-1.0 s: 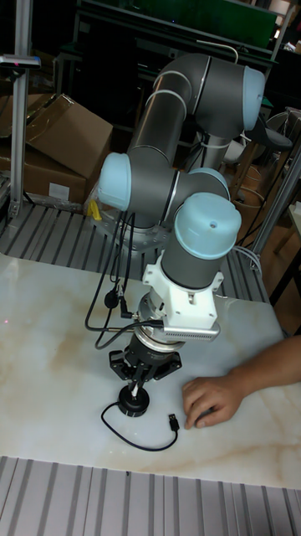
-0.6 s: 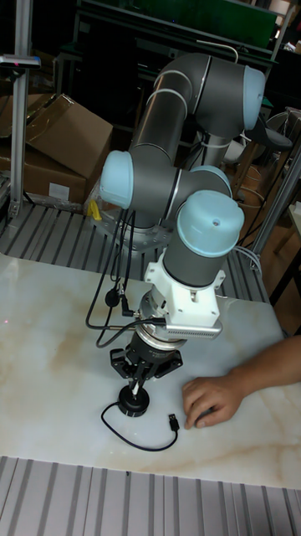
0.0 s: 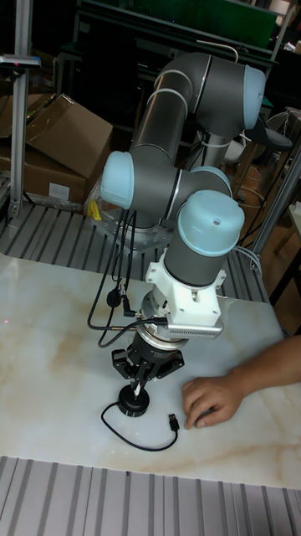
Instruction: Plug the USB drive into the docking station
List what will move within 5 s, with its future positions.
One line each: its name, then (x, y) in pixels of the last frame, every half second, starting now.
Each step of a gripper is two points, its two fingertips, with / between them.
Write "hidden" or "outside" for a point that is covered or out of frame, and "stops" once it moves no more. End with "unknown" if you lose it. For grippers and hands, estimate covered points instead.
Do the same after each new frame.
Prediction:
black two-finger gripper: (134, 389)/(141, 390) (134, 389)/(140, 390) (133, 389)/(140, 390) (133, 390)/(140, 391) (133, 390)/(139, 391) (132, 387)/(141, 387) (129, 379)/(145, 378) (129, 369)/(147, 366) (130, 353)/(141, 352) (128, 337)/(135, 337) (127, 328)/(131, 329)

